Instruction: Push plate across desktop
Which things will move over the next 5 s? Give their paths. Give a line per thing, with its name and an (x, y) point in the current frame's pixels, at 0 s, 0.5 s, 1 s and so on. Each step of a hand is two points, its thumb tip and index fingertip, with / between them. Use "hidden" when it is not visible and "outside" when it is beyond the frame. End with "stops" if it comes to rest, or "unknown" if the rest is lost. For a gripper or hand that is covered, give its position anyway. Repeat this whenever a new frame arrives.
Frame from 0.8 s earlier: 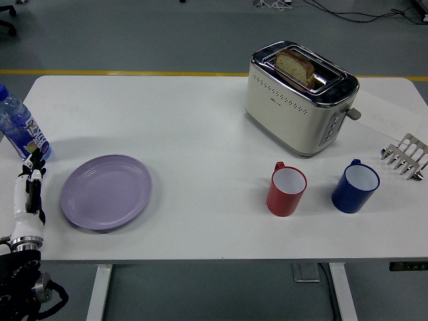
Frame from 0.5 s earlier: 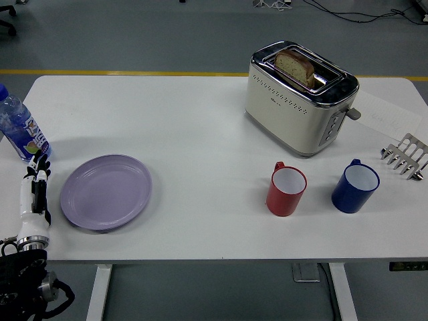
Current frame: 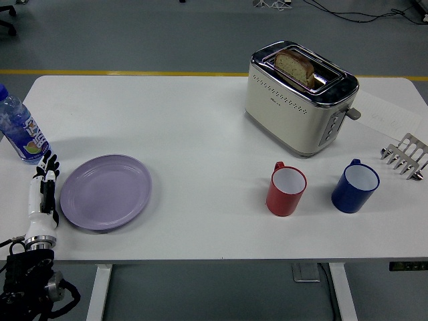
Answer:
purple plate: (106, 192) (112, 190) (122, 187) (133, 184) (144, 182) (160, 179) (177, 179) (195, 187) (212, 194) (218, 197) (218, 197)
black and white robot hand: (48, 152)/(55, 156) (60, 150)/(67, 153) (72, 146)/(78, 149) (84, 143)/(90, 145) (98, 144)/(103, 146) (116, 144)/(120, 144) (135, 154)/(140, 150) (151, 156)/(158, 149) (165, 157)/(174, 148) (175, 155)/(183, 147) (155, 146)/(164, 137)

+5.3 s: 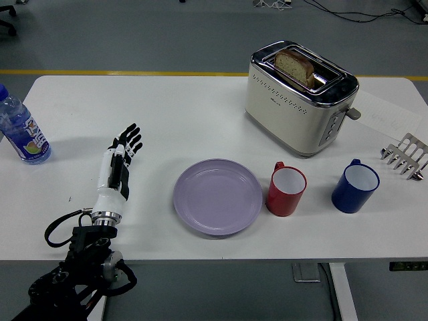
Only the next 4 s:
black and white robot hand: (124, 134)/(134, 124) (31, 123)/(51, 116) (3, 136)/(24, 127) (0, 147)/(22, 135) (1, 148)/(23, 137) (1, 148)/(24, 138) (4, 151)/(28, 141) (7, 154)/(32, 143) (8, 154)/(32, 144)

